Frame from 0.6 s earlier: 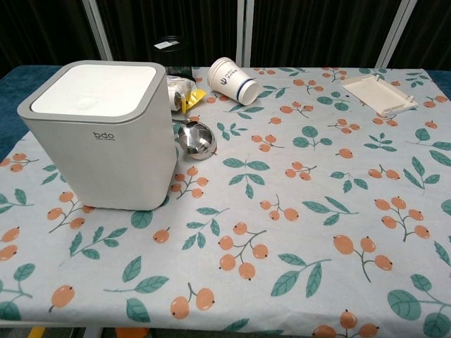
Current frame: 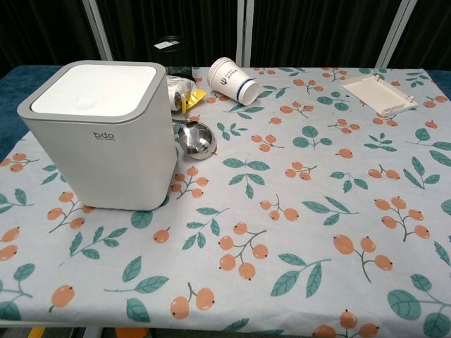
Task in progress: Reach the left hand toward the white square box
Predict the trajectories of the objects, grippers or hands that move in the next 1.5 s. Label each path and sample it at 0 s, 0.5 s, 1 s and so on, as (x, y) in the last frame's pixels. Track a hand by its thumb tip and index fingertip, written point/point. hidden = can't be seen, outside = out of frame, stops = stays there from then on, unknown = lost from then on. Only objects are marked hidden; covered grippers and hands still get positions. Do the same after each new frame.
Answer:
white square bin lid: (98, 89) (98, 89) (99, 89) (92, 76)
left robot hand: outside outside (16, 184)/(90, 106) (7, 165)/(80, 71)

